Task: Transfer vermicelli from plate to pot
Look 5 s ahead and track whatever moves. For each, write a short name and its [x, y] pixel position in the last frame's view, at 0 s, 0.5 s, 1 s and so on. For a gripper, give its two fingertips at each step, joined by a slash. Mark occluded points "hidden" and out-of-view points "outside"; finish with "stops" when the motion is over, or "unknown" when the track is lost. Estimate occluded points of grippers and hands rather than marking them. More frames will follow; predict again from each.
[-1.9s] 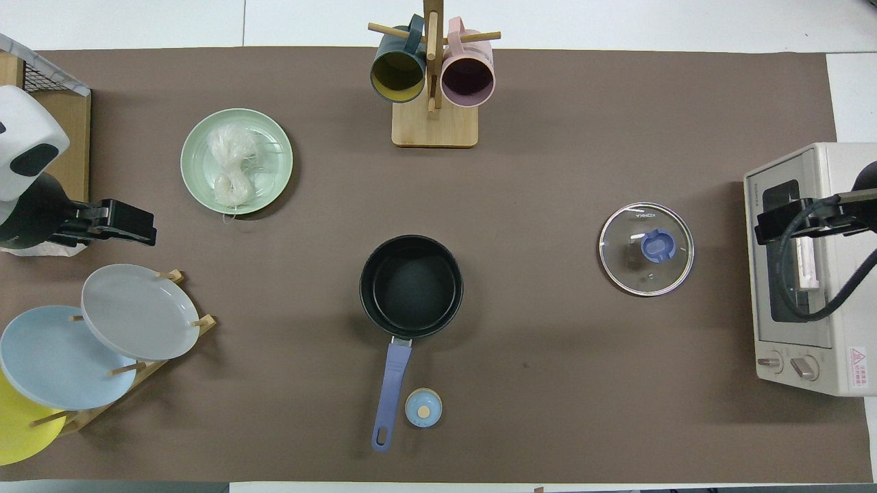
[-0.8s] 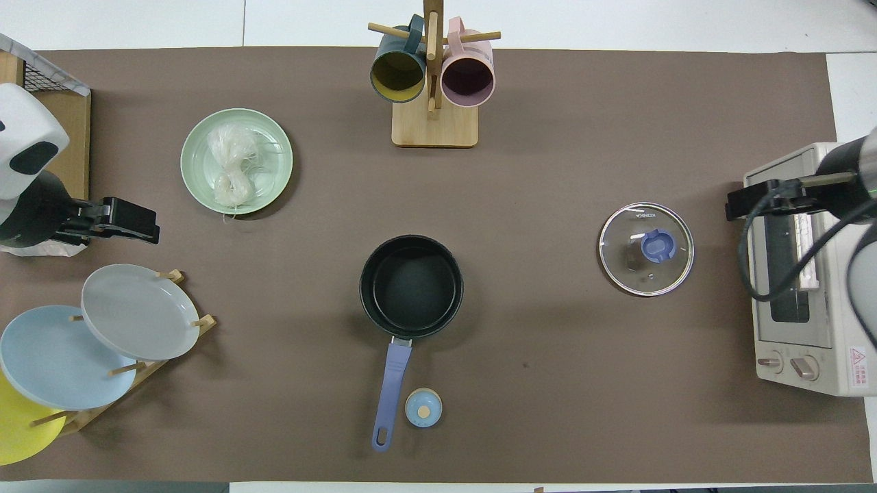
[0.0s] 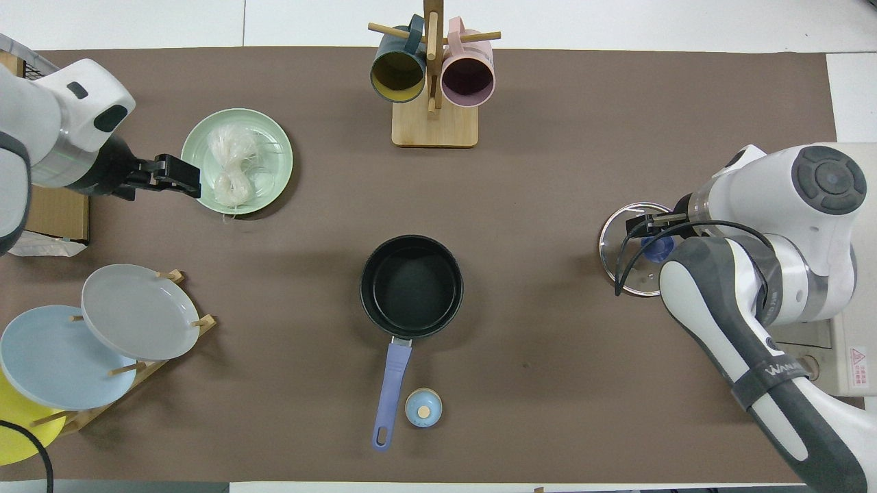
white vermicelli bundle: [233, 166] [233, 166] [233, 166] [233, 166] [232, 165] [221, 160] [235, 195] [358, 270] [401, 287] [413, 288] [411, 284]
glass lid with blue knob: [645, 249] [645, 249] [645, 249] [645, 249] [647, 249] [649, 248] [655, 241] [648, 233] [631, 236] [608, 241] [567, 247]
robot's left gripper: [191, 188]/[129, 191] [228, 161]/[176, 163] [245, 155]/[196, 156] [256, 159]/[209, 157] [240, 159]/[221, 158] [226, 151]/[214, 151] [234, 181]/[219, 184] [364, 263]/[349, 266] [409, 281]/[396, 284] [416, 272]/[404, 274] [388, 244]/[340, 254]
robot's right gripper: [682, 228]/[631, 232] [680, 238]/[630, 242] [680, 242]/[631, 245] [678, 244]/[630, 249] [669, 245]/[633, 250] [669, 243]/[636, 248] [676, 233]/[642, 239] [675, 222]/[637, 232] [656, 225]/[617, 235] [630, 231]/[591, 238] [603, 238]/[562, 244]

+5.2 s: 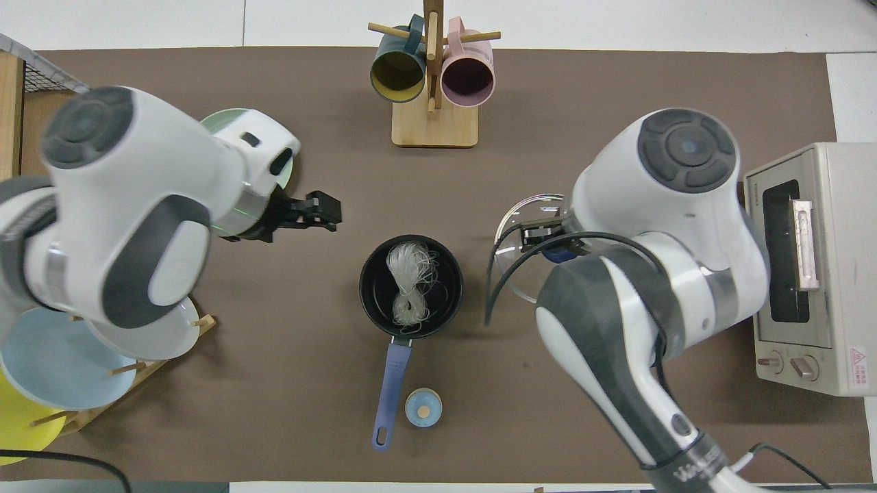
glass lid with blue knob: [551, 249] [434, 282] hidden hidden hidden [411, 289] [409, 290] [408, 290] [408, 290] hidden [408, 290]
robot's left gripper: [328, 221]/[270, 232] [185, 229]/[115, 234] [156, 220]/[80, 225] [162, 233]/[87, 237] stops
robot's right gripper: [571, 245]/[530, 248] [450, 284]/[409, 282] [425, 295]/[386, 293] [424, 293]/[385, 291] [427, 290]/[389, 289] [424, 291]/[383, 290] [429, 289]/[384, 289] [428, 285]/[389, 287] [428, 286]/[384, 290] [453, 257]/[396, 263] [612, 190]/[539, 194]

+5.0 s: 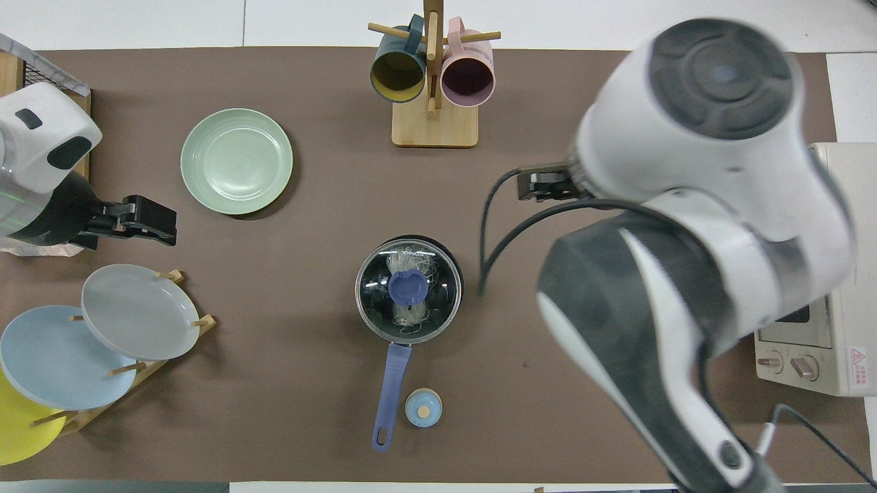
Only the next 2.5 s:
robot's right gripper: [626, 188]/[553, 191] [812, 225]/[727, 232] [842, 241]/[761, 246] [844, 240]/[762, 246] [869, 242]/[787, 243] [860, 240]/[779, 241]

